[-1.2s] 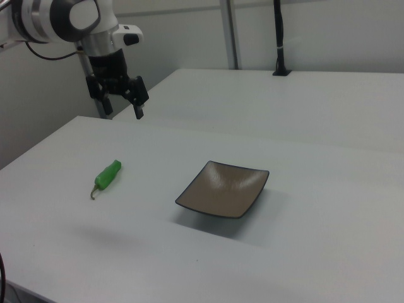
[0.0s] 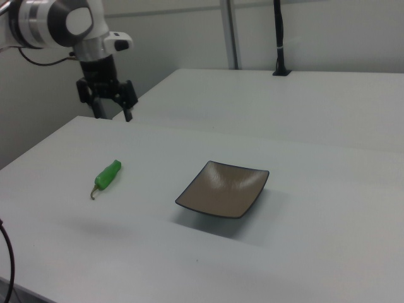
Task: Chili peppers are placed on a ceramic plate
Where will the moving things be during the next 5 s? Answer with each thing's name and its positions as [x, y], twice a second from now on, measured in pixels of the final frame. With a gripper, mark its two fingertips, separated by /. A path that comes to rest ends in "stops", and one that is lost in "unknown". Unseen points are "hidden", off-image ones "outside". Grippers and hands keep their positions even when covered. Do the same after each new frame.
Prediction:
green chili pepper: [107, 176] [107, 176] [107, 176] [107, 176] [107, 176] [107, 176] [107, 176] [105, 165] [104, 153] [116, 142] [141, 130]
gripper: [130, 120]/[102, 117] [96, 127]/[71, 123] [93, 145]/[72, 140] [101, 156]/[81, 150] [111, 164]/[91, 158] [117, 171]/[98, 167] [120, 176]/[101, 173] [116, 179]/[107, 177] [113, 164]/[104, 163] [112, 135]/[102, 133] [137, 120]/[127, 118]

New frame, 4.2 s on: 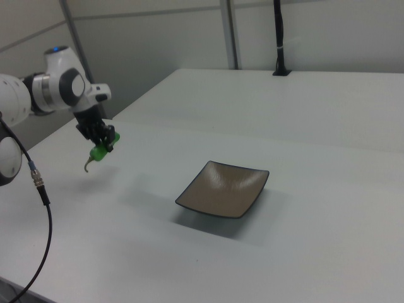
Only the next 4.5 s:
green chili pepper: [103, 148] [127, 137] [152, 125] [178, 139] [206, 162] [217, 180] [218, 185] [220, 189] [223, 192] [224, 194]
gripper: [111, 151]/[102, 149] [120, 124]/[110, 122] [158, 122]/[147, 120] [193, 140]/[182, 137] [218, 164]/[206, 161] [226, 183]/[215, 181] [229, 190]/[217, 187] [233, 189]/[213, 184] [231, 163]/[206, 158] [168, 123]/[143, 118]

